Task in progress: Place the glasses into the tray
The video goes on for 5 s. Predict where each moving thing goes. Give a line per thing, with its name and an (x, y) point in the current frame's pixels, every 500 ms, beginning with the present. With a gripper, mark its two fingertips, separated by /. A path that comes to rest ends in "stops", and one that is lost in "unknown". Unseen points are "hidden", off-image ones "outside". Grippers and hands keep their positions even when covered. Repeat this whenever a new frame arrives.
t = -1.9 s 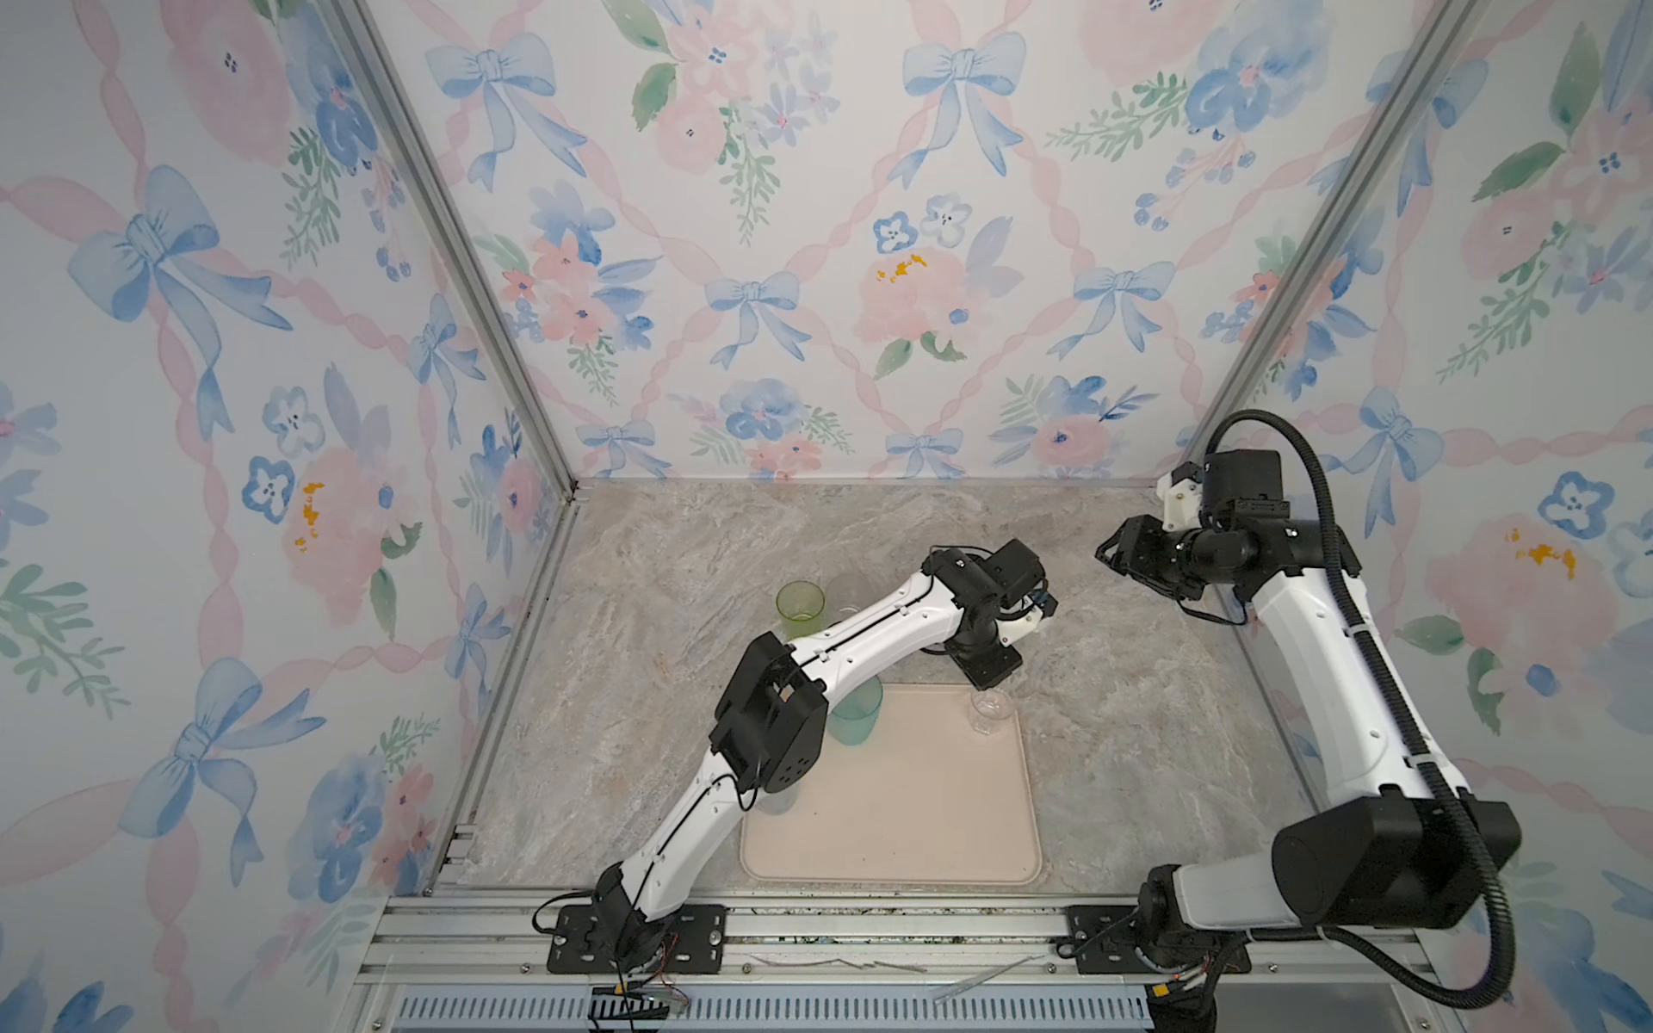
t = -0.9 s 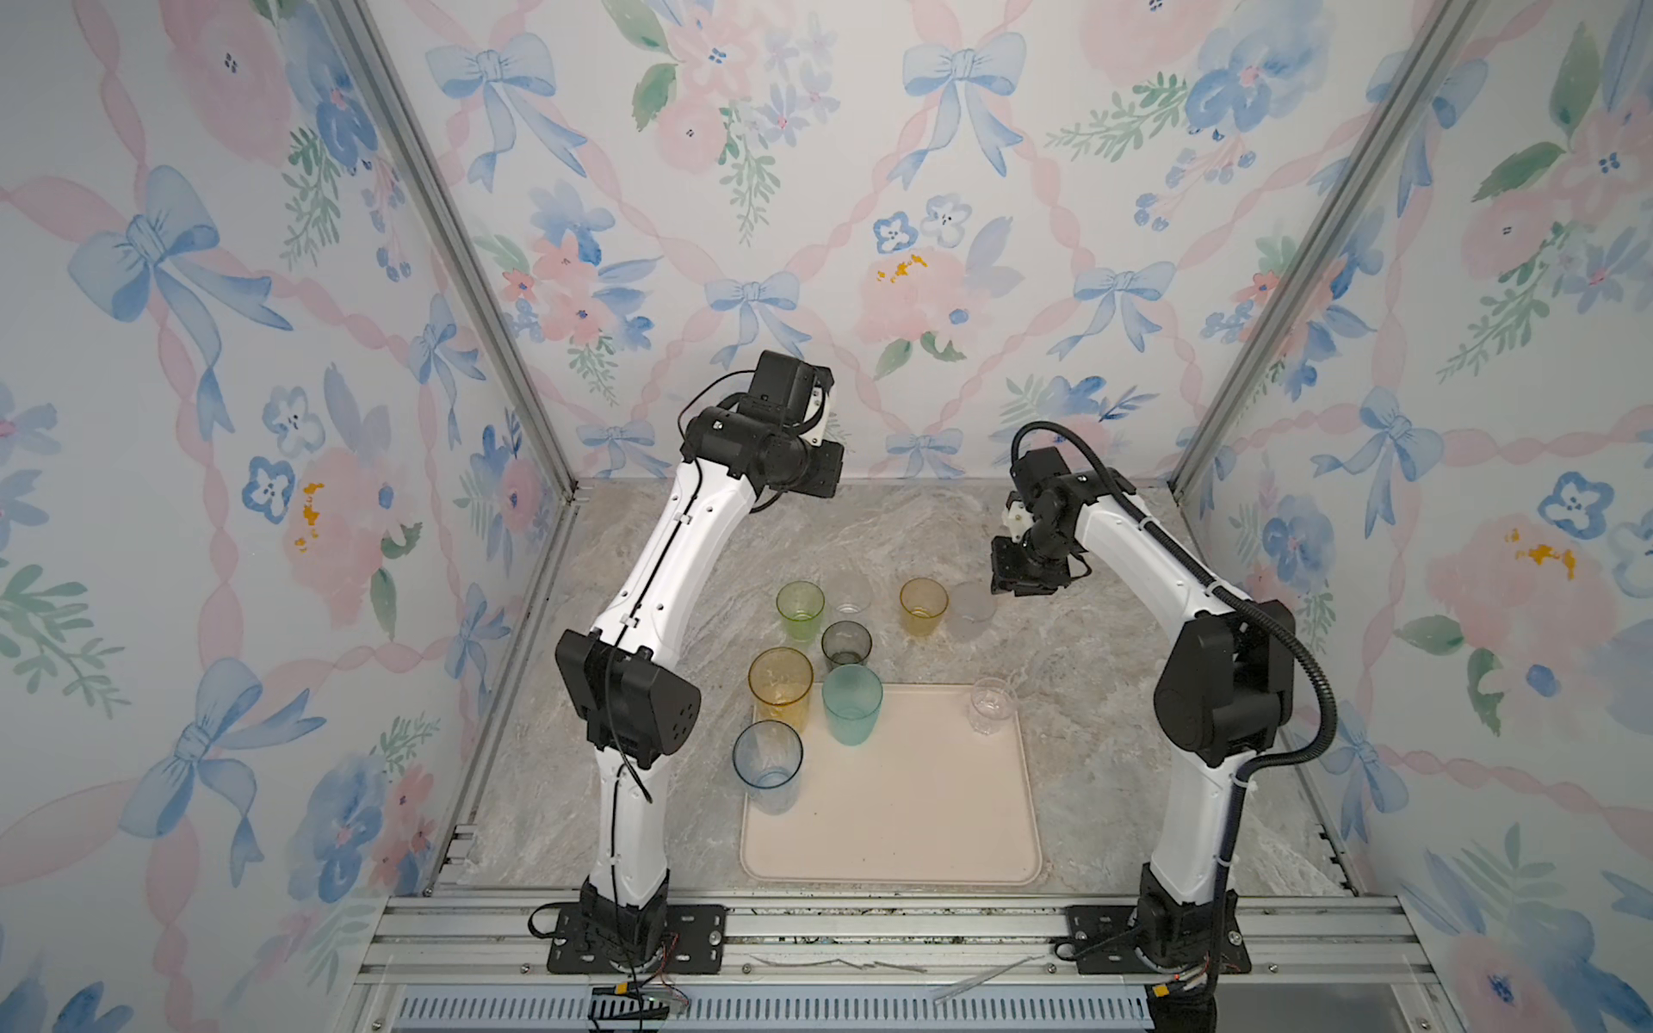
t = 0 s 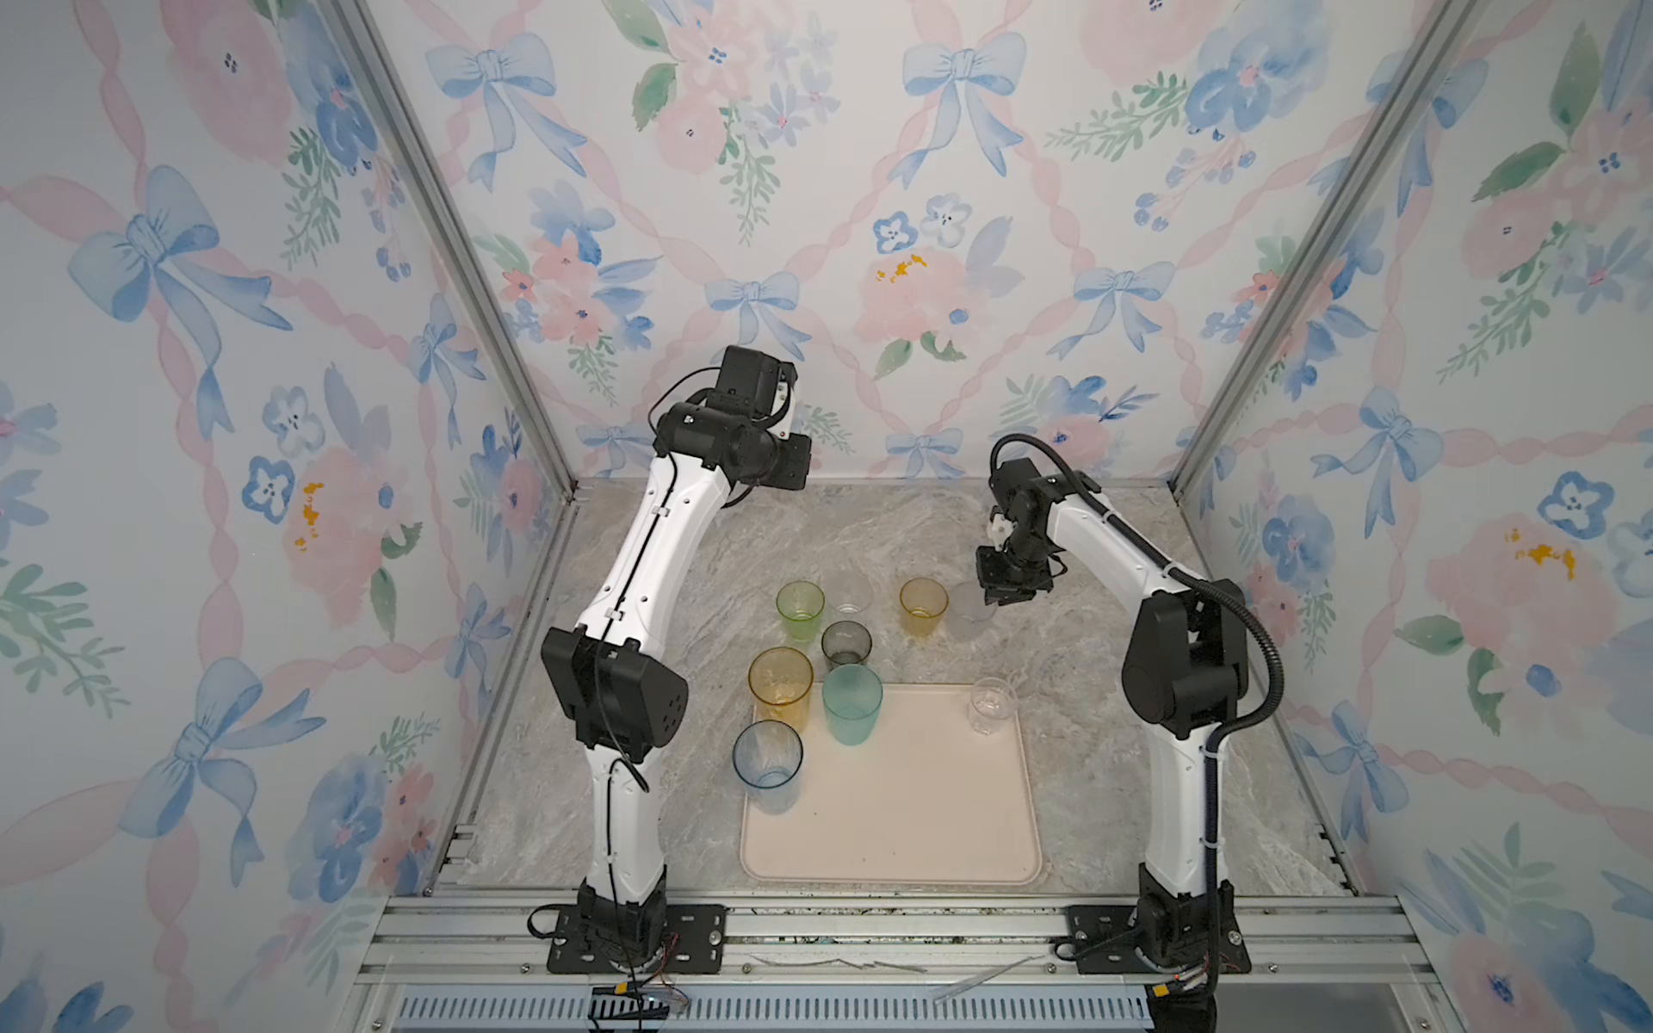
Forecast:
frosted pale pink glass: (968, 609) (968, 609) (980, 590) (997, 555) (957, 641) (925, 696) (909, 705) stops
robot's right gripper: (986, 601)/(998, 602) (988, 605)/(993, 605) (994, 603)/(996, 603) (1019, 557)/(1022, 557) (949, 644)/(951, 643) (951, 688)/(953, 687) (931, 693)/(933, 692) (926, 694)/(927, 693) (927, 699)/(929, 698) (925, 701)/(936, 696) (919, 694)/(939, 685)

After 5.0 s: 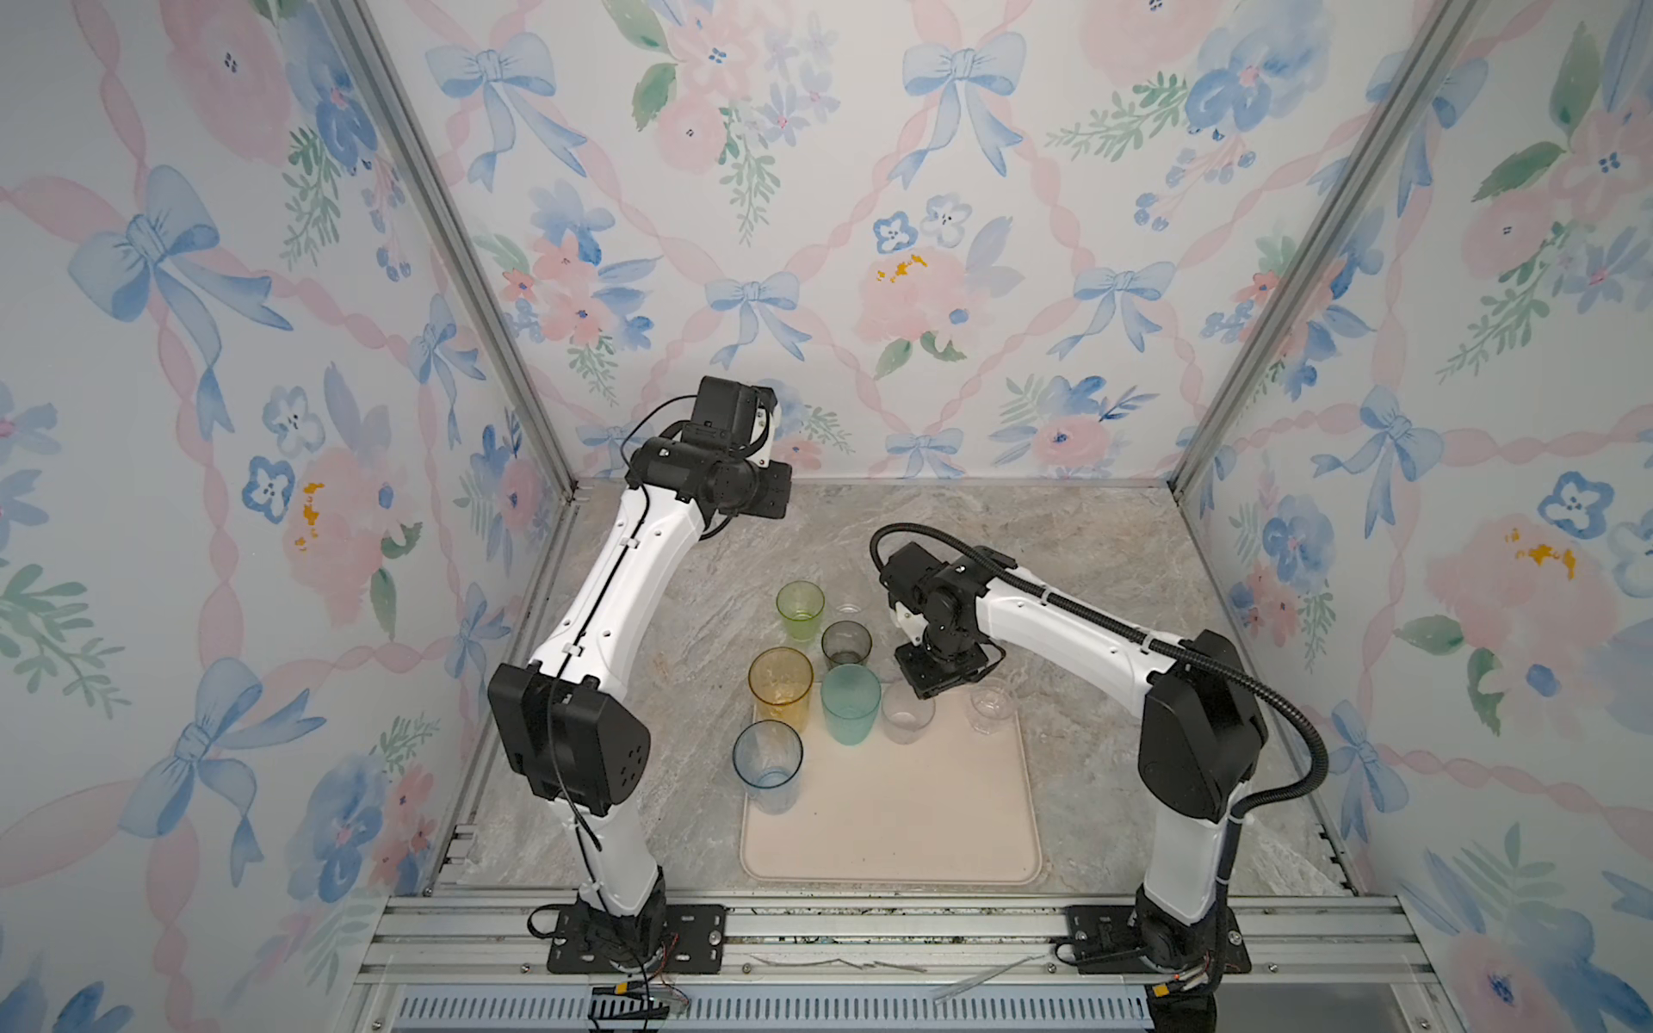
green glass: (801, 609) (801, 609) (801, 609) (801, 609) (801, 609) (801, 609) (799, 611) (803, 586) (855, 544) (931, 608) (978, 731)
robot's left gripper: (761, 489)/(786, 493) (764, 536)/(779, 538) (760, 579)/(782, 582) (770, 594)/(789, 596) (772, 599)/(790, 602) (775, 603)/(788, 605) (780, 604)/(783, 605) (770, 571)/(773, 572) (808, 504)/(811, 505) (925, 592)/(929, 595) (974, 704)/(976, 708)
robot's right gripper: (919, 694)/(939, 685) (946, 628)/(973, 624) (976, 601)/(1003, 600) (989, 589)/(1017, 590) (995, 585)/(1022, 588) (991, 588)/(1017, 590) (991, 588)/(1017, 590) (991, 588)/(1016, 590) (995, 579)/(1020, 581) (1065, 554)/(1091, 563) (1062, 548)/(1087, 557)

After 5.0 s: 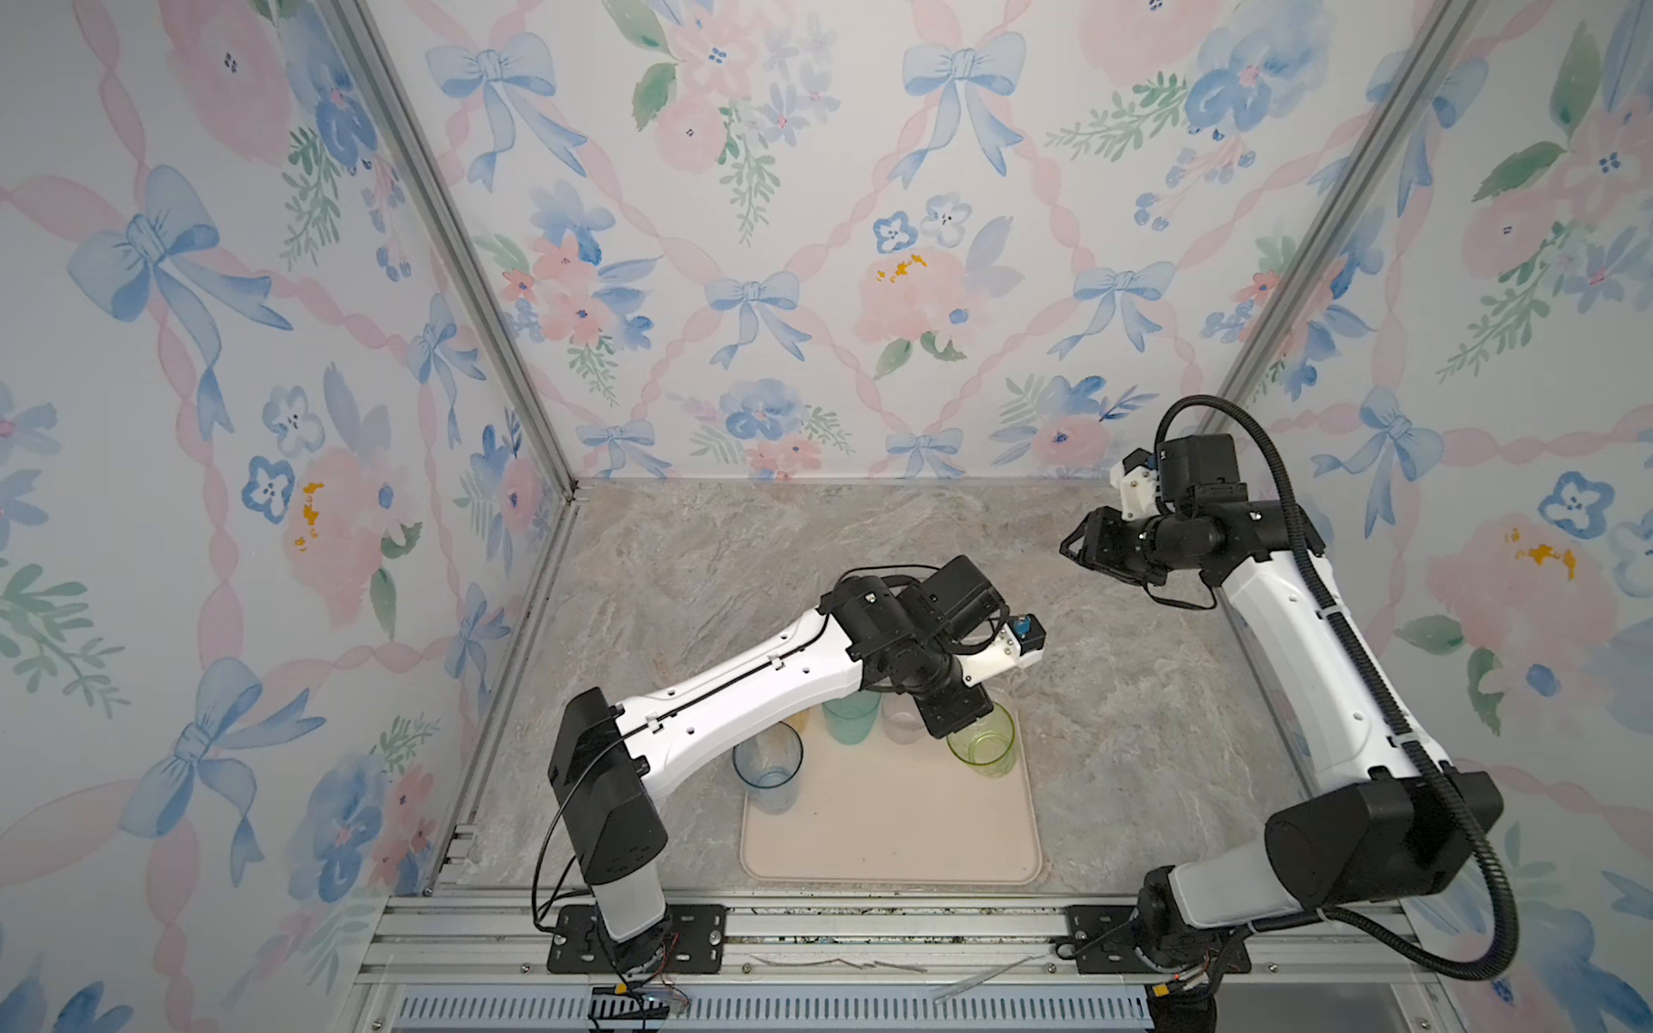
green glass: (982, 739) (930, 770) (940, 770) (958, 762) stops
robot's left gripper: (972, 709)/(974, 713) (918, 746)/(919, 748) (927, 744)/(929, 747) (949, 737)/(950, 741) (945, 726)/(953, 742) (958, 702)/(968, 721) (946, 597)/(959, 612) (821, 503)/(840, 508) (778, 519)/(797, 521) (761, 512)/(780, 513) (754, 513)/(773, 513)
robot's right gripper: (1061, 548)/(1086, 557) (1055, 549)/(1079, 558) (1051, 553)/(1074, 562) (1051, 561)/(1075, 570) (1051, 564)/(1075, 573) (1050, 567)/(1075, 576) (1030, 579)/(1055, 585) (965, 577)/(985, 577) (886, 608)/(903, 604) (867, 644)/(884, 639) (862, 646)/(876, 641)

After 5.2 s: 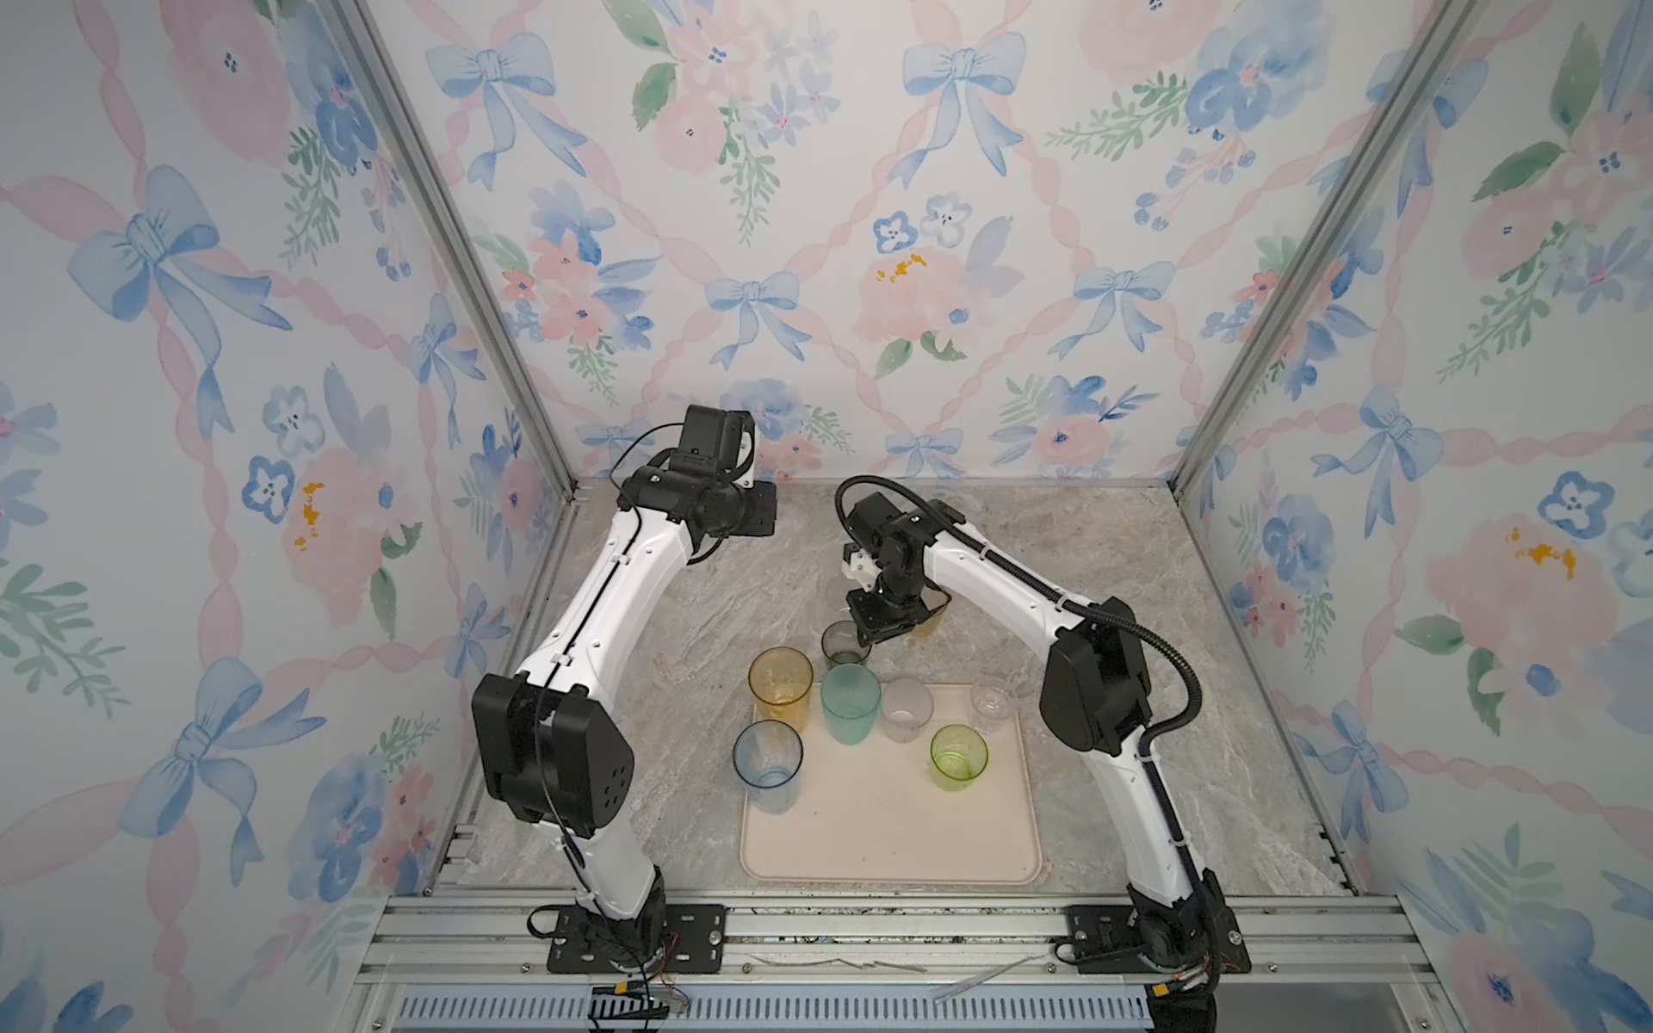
smoky gray glass: (847, 648) (847, 648) (849, 642) (858, 599) (898, 642) (884, 723) (860, 780) (848, 782) (845, 780) (870, 777) (901, 790)
robot's right gripper: (860, 644)/(873, 640) (861, 647)/(867, 645) (866, 643)/(868, 643) (877, 595)/(879, 595) (921, 607)/(923, 606) (910, 738)/(911, 736) (867, 766)/(868, 764) (856, 768)/(857, 766) (855, 763)/(856, 761) (880, 756)/(881, 754) (915, 769)/(916, 767)

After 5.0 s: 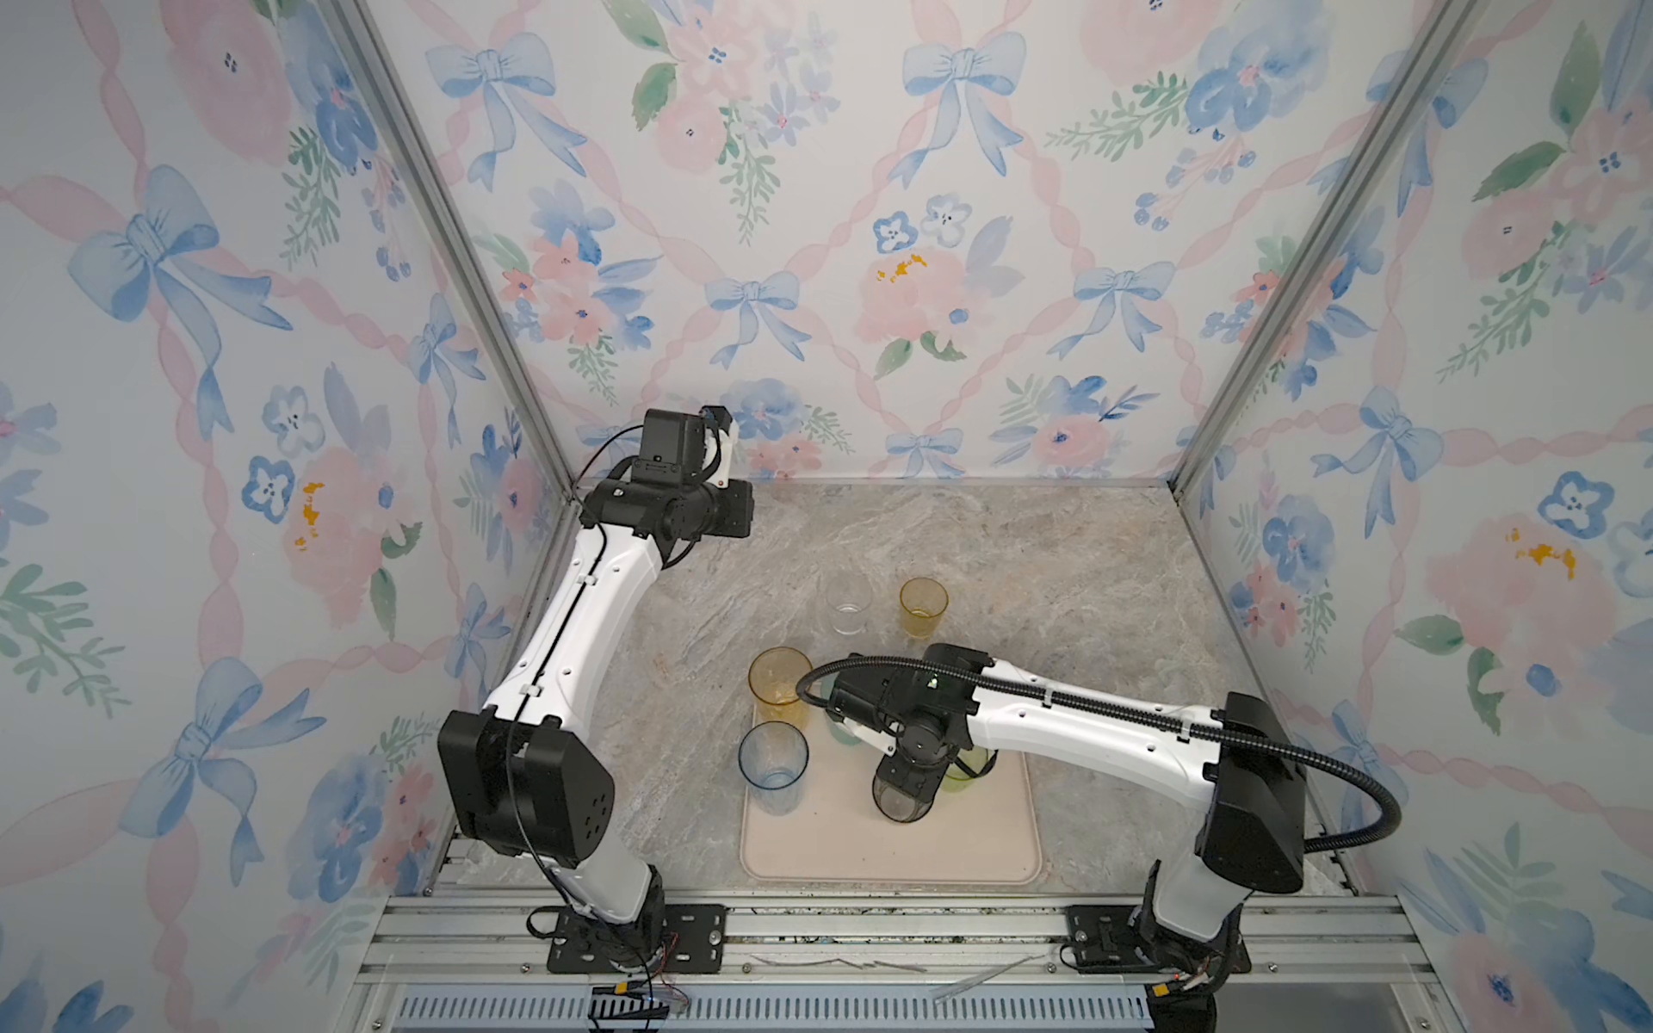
robot's left gripper: (731, 504)/(752, 506) (728, 499)/(750, 500) (727, 499)/(750, 501) (726, 499)/(748, 501) (726, 499)/(748, 501) (730, 502)/(752, 504) (753, 524)/(773, 527) stops
robot's right gripper: (915, 769)/(916, 767) (911, 769)/(913, 766) (903, 772)/(906, 767) (903, 772)/(908, 763) (903, 761)/(914, 744) (943, 641)/(961, 628) (939, 586)/(955, 580) (940, 567)/(955, 564) (942, 578)/(955, 575) (940, 589)/(953, 587) (939, 601)/(948, 599)

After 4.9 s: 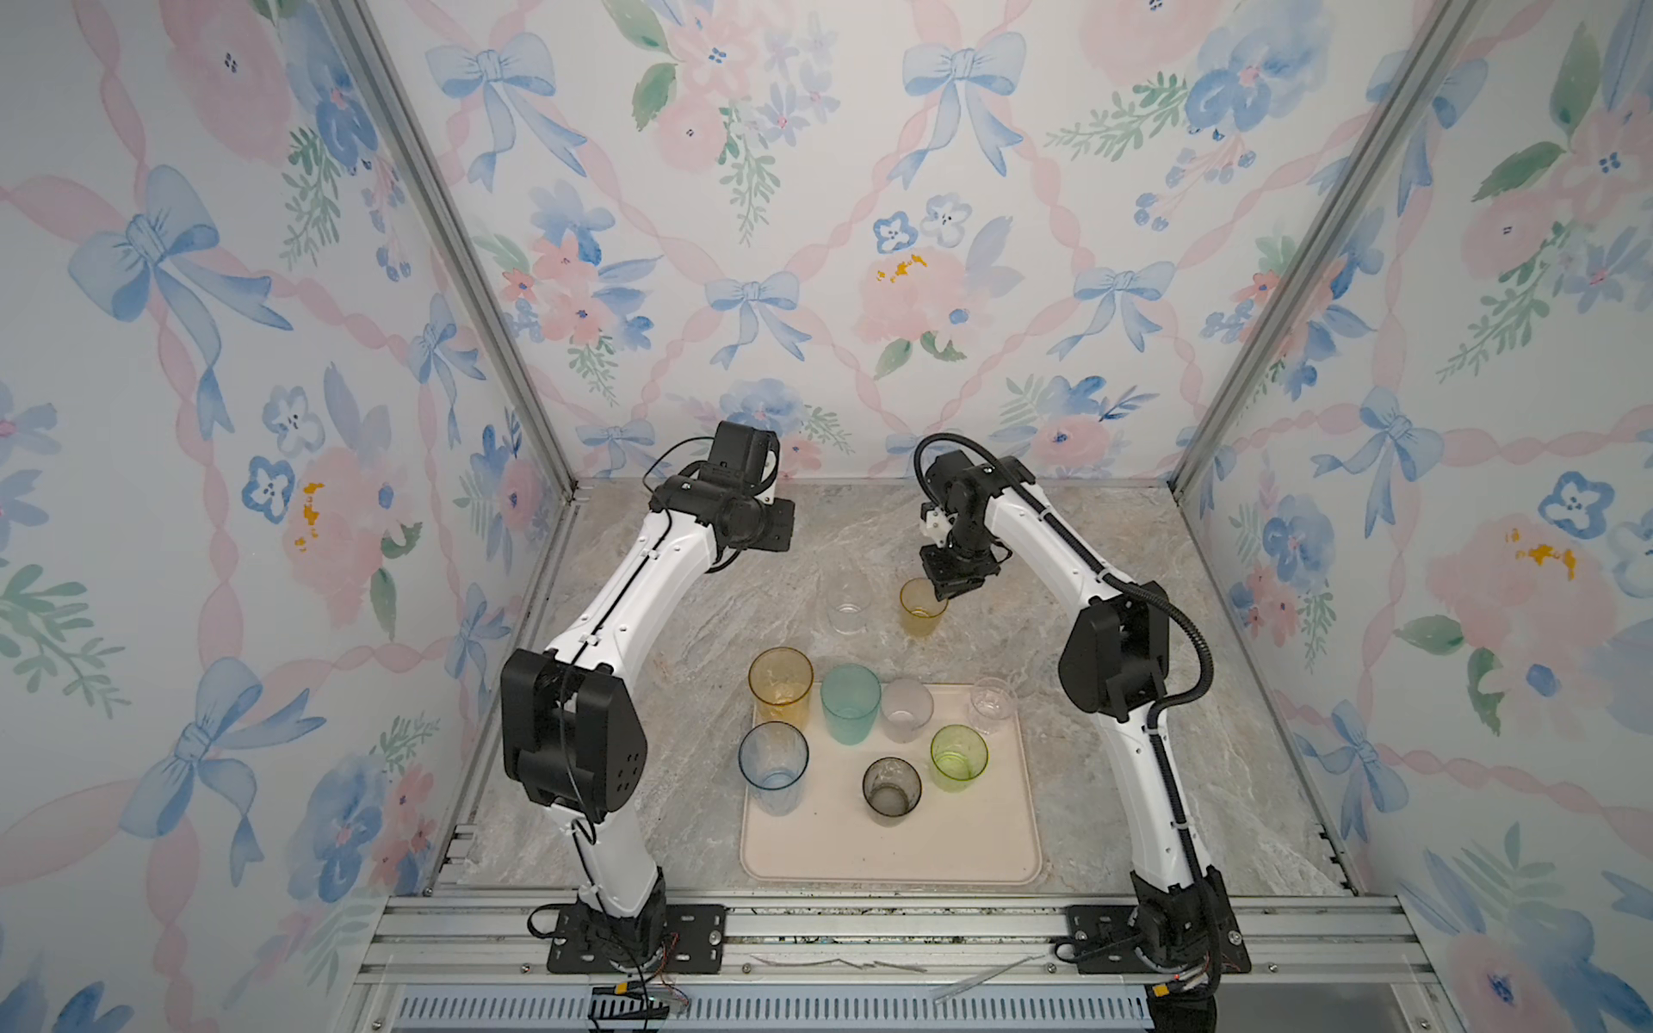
small amber glass: (922, 607) (920, 609) (925, 594) (958, 618) (979, 743) (976, 832) (958, 847) (940, 839) (941, 834) stops
robot's right gripper: (939, 597)/(949, 595) (941, 603)/(944, 602) (946, 589)/(947, 589) (1004, 579)/(1006, 579) (1001, 721)/(1003, 720) (995, 811)/(997, 809) (976, 824)/(977, 823) (960, 821)/(962, 820) (960, 819)/(962, 818) (961, 812)/(968, 806) (956, 797)/(979, 778)

